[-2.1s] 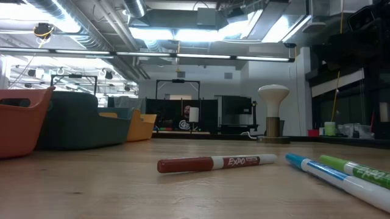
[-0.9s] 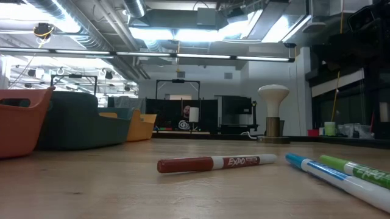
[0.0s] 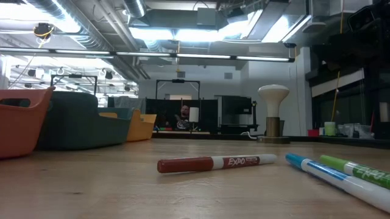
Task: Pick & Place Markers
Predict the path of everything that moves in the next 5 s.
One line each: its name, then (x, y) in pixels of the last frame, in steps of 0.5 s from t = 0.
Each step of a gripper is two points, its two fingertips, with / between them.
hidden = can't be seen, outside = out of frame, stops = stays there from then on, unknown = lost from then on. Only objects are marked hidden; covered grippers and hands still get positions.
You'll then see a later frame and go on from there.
black marker: hidden hidden (26, 10) (24, 22) (20, 34) (16, 34) (13, 48) (10, 63) (9, 77) hidden hidden
robot's left gripper: outside outside outside outside outside outside outside outside outside outside (69, 45)/(73, 43)

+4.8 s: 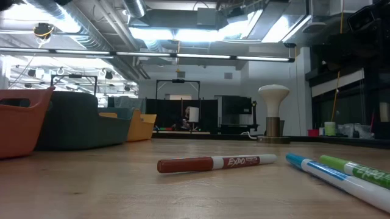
red Expo marker: (216, 163) (216, 163) (216, 163) (216, 163) (216, 163) (216, 163) (216, 163) (216, 163) (214, 161) (209, 155) (224, 128)
robot's left gripper: outside (121, 35)/(125, 32) (199, 5)/(203, 1) (205, 14)/(210, 10) (226, 38)/(232, 33) (253, 62)/(266, 54) (240, 76)/(252, 66) (233, 128)/(247, 124) (203, 169)/(213, 172) (198, 169)/(200, 170) (223, 129)/(225, 129)

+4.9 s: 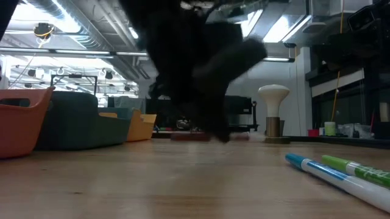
red Expo marker: (218, 137) (266, 67) hidden hidden hidden hidden hidden hidden hidden (51, 19) hidden
robot's left gripper: (217, 136)/(220, 136) (267, 66)/(269, 65) outside outside outside outside outside outside outside (58, 24)/(61, 23) (32, 19)/(35, 17)

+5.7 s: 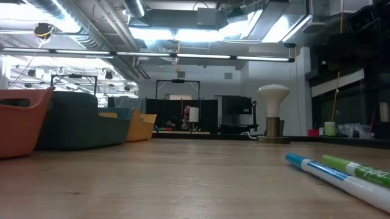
robot's left gripper: outside outside outside outside outside outside/(11, 16) (78, 14)/outside outside outside (257, 39)/(266, 26) (271, 68)/(279, 60)

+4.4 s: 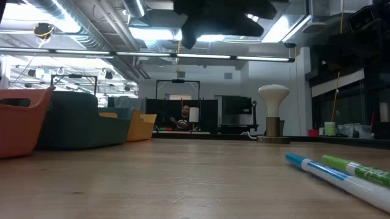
blue Expo marker: (341, 181) (341, 181) (341, 181) (341, 181) (341, 181) (341, 181) (341, 181) (235, 172) (241, 178) (246, 182) (238, 158)
robot's left gripper: (258, 28)/(267, 13) (259, 70)/(267, 63) (303, 79)/(322, 65) (310, 89)/(334, 71) (318, 104)/(345, 83) (322, 119)/(349, 100) (317, 142)/(344, 127) (310, 159)/(336, 147) (286, 113)/(303, 103) (238, 156)/(248, 164) (226, 178)/(235, 185)

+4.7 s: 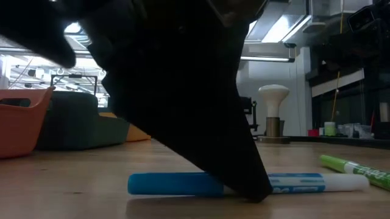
blue Expo marker: (247, 184) (232, 141) (216, 99) hidden hidden hidden hidden (66, 15) hidden hidden hidden
robot's left gripper: (235, 173)/(246, 183) (227, 179)/(229, 180) (216, 98)/(218, 97) outside outside outside outside (74, 7)/(77, 5) outside outside outside

